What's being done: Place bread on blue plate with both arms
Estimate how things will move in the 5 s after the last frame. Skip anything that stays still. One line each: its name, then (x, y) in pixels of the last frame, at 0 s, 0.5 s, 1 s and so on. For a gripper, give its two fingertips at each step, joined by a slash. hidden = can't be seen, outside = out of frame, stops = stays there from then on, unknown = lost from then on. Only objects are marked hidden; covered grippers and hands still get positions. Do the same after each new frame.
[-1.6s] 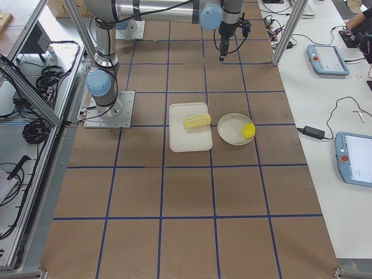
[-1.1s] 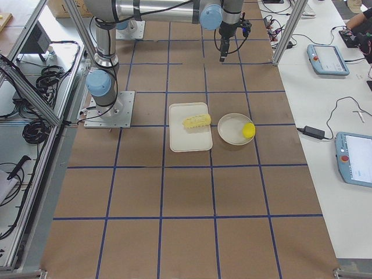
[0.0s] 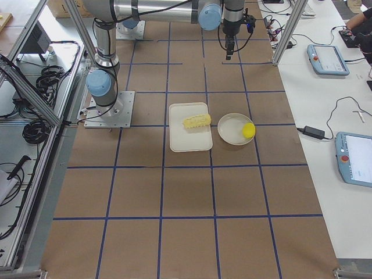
robot's right gripper: (227, 48)/(228, 60) (225, 61)/(230, 73) (215, 79)/(220, 92) (207, 95)/(210, 108) (203, 104)/(205, 117) (198, 107)/(201, 119) (196, 110)/(199, 123) (195, 113)/(198, 126) (196, 112)/(200, 124) (199, 117)/(201, 122) (203, 118)/(204, 119)

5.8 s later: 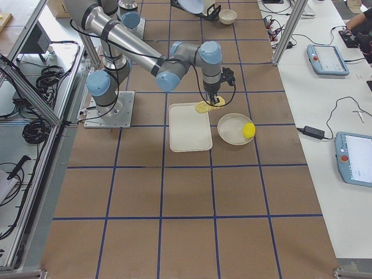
yellow bread: (210, 105) (211, 90) (211, 75) (209, 69) (206, 64) (206, 61) (206, 59) (207, 58) (207, 59) stops
blue plate: (191, 4) (196, 26) (201, 46) (202, 55) (202, 63) stops
robot's left gripper: outside (196, 11)/(196, 11) (202, 34)/(202, 35) (205, 48)/(205, 48) (208, 40)/(209, 43) (205, 15)/(207, 21) outside/(201, 7) outside outside stops
robot's right gripper: (213, 103)/(213, 105) (216, 85)/(216, 87) (214, 74)/(214, 75) (211, 67)/(211, 68) (209, 63)/(209, 63) (207, 61)/(207, 62) (206, 58)/(206, 59) (209, 56)/(209, 57) (211, 57)/(211, 57) (211, 54)/(211, 60) (216, 50)/(214, 60)

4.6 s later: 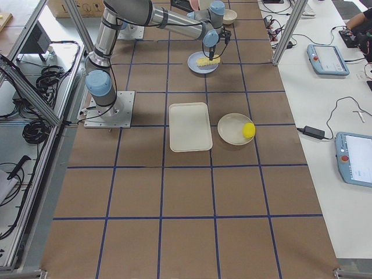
robot's right gripper: (212, 53)/(211, 60) (217, 50)/(217, 60) (227, 54)/(229, 64) (224, 57)/(227, 68) (216, 61)/(218, 73) (216, 56)/(218, 68) stops

